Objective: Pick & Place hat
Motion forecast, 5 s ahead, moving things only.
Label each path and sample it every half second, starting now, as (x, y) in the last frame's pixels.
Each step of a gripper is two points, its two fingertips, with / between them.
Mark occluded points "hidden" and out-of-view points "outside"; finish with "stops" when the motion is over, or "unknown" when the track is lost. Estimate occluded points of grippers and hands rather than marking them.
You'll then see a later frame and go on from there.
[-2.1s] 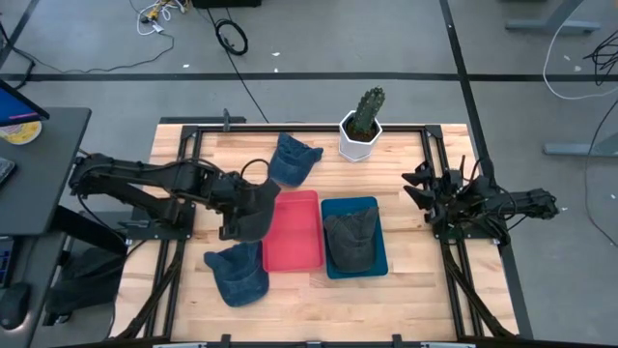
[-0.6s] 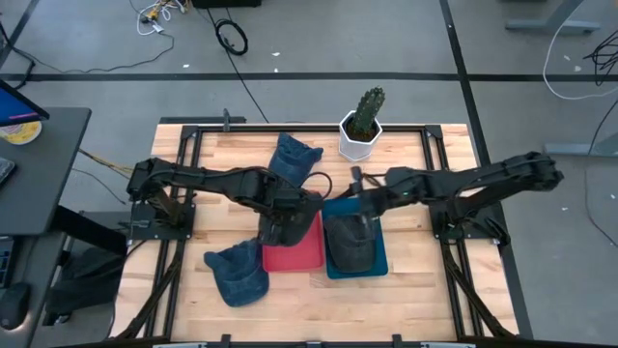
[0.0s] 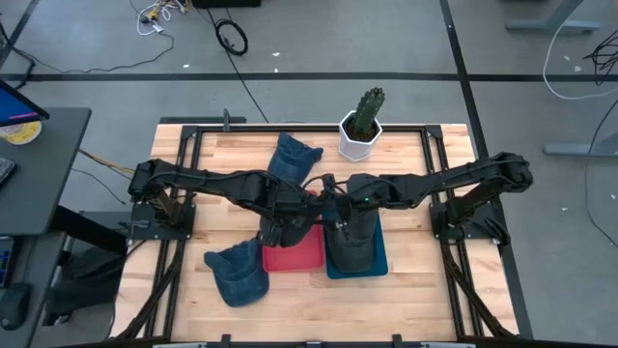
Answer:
black cap: (289, 218) (291, 218) (292, 216) (292, 215) (300, 215) (332, 222) (350, 237) (352, 238) (349, 232) stops
robot's left gripper: (285, 218)/(285, 218) (288, 221)/(288, 221) (290, 217)/(290, 217) (289, 215)/(289, 216) (287, 209)/(285, 220) (283, 203)/(280, 217) (278, 205)/(274, 219) (277, 209)/(274, 222) stops
robot's right gripper: (309, 223)/(306, 209) (309, 219)/(306, 206) (311, 225)/(307, 212) (309, 220)/(309, 218) (315, 219)/(315, 218) (348, 227)/(347, 227) (367, 239)/(366, 238) (369, 239)/(369, 238) (369, 230)/(368, 229) (369, 227)/(364, 220) (370, 222)/(364, 207)

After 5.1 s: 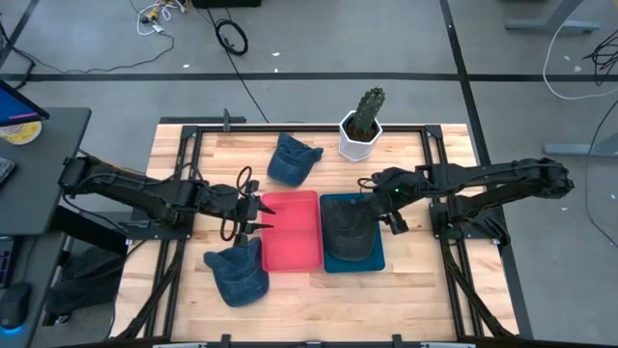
robot's right gripper: (371, 221)/(366, 206) (372, 220)/(371, 217) (378, 215)/(378, 215) (363, 217)/(363, 217) (366, 214)/(366, 214) (362, 208)/(362, 207) (362, 214)/(362, 212) (378, 206)/(378, 205) (387, 200)/(386, 198) stops

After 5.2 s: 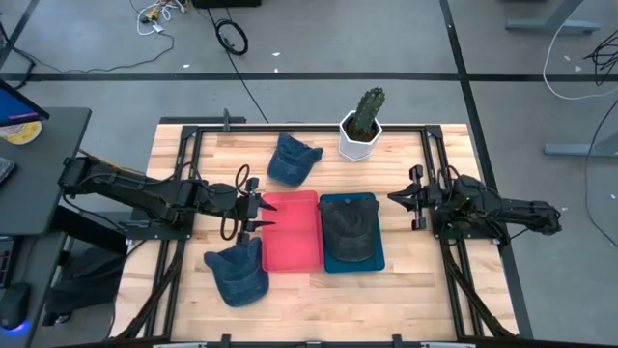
blue denim cap: (238, 273) (238, 273) (238, 273) (238, 273) (238, 273) (238, 273) (238, 273) (238, 273) (237, 273) (240, 264) (263, 242)
robot's left gripper: (277, 210)/(275, 222) (277, 209)/(276, 221) (275, 210)/(274, 222) (265, 216)/(265, 229) (256, 235)/(255, 249) (247, 258)/(248, 270) (241, 264)/(243, 275) (238, 268)/(241, 279) (234, 277)/(235, 280) (234, 275)/(234, 275) (253, 247)/(253, 248)

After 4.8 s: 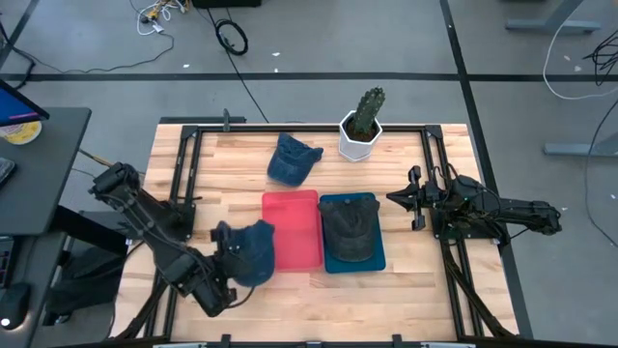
blue denim cap: (246, 252) (289, 227) (292, 231) (291, 233) stops
robot's left gripper: (244, 258)/(244, 259) (284, 236)/(284, 236) (288, 235)/(288, 236) (287, 238)/(287, 239) (287, 236)/(287, 242) (287, 214)/(288, 224) (292, 176)/(294, 186) (287, 160)/(288, 170) (288, 149)/(288, 158) (289, 153)/(288, 162) (290, 159)/(289, 166)

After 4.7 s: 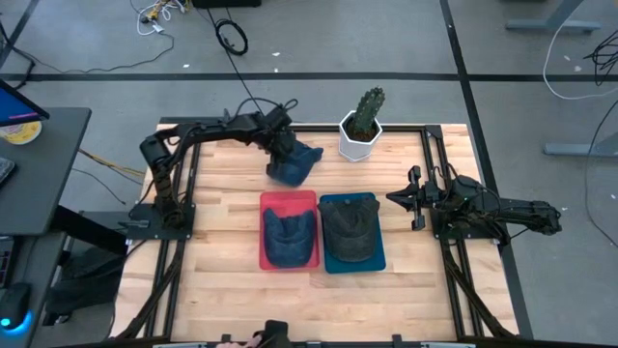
blue denim cap: (293, 160) (294, 161) (292, 162) (290, 164) (289, 174) (289, 216) (290, 232) stops
robot's left gripper: (289, 154)/(288, 162) (289, 162)/(289, 165) (289, 156)/(289, 157) (291, 150)/(291, 151) (286, 176)/(286, 177) (288, 223)/(288, 223) (292, 237)/(292, 238) (286, 237)/(286, 238) (291, 241)/(291, 242) (290, 237)/(291, 242) (293, 234)/(294, 244)

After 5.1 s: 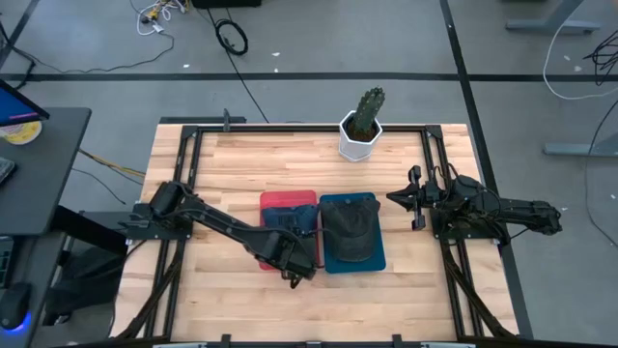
robot's left gripper: (298, 235)/(299, 244) (301, 233)/(302, 242) (302, 238)/(303, 248) (299, 246)/(296, 256) (277, 225)/(275, 235) (255, 218)/(253, 228) (237, 212)/(234, 222) (235, 213)/(233, 223) (237, 218)/(235, 227) (235, 226)/(232, 235) (235, 226)/(232, 235)

